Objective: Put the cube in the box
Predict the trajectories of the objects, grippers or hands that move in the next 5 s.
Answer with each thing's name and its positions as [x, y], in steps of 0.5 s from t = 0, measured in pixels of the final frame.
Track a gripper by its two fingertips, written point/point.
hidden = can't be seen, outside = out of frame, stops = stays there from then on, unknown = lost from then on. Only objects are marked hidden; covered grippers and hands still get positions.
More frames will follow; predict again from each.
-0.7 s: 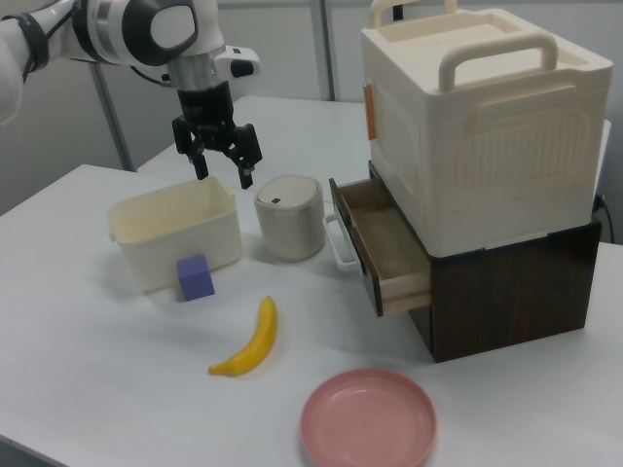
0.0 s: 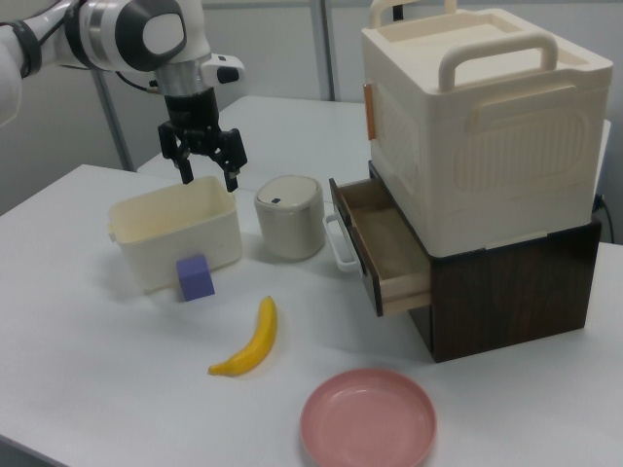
purple cube: [195, 277] [195, 277] [195, 277] [195, 277] [195, 277] [195, 277] [197, 273] [204, 262] [211, 250] [195, 229] [175, 210]
gripper: [233, 190]/[192, 184] [233, 190]/[192, 184] [235, 194]/[190, 191] [238, 206]/[188, 210] [233, 232]/[186, 242] [212, 255]/[167, 267] [215, 272]/[173, 285] [208, 280]/[178, 289] [225, 259]/[195, 268] [221, 206]/[189, 214] [186, 203]/[154, 210]

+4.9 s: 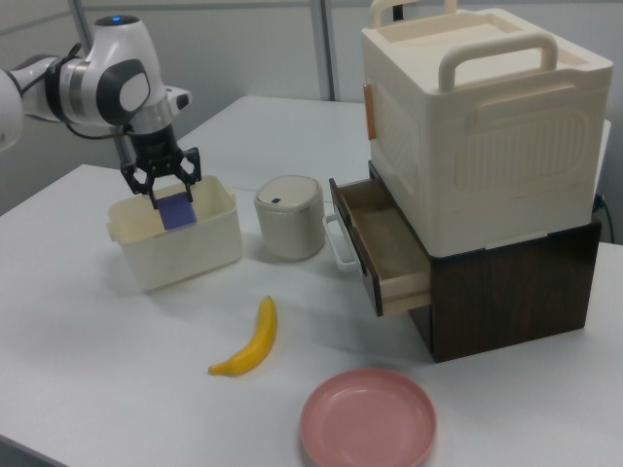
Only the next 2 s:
purple cube: [175, 208] [174, 220] [173, 228] stops
gripper: [191, 201]/[159, 208] [187, 206]/[147, 214] [199, 186]/[155, 193] [227, 194]/[183, 192] [232, 190]/[192, 183]

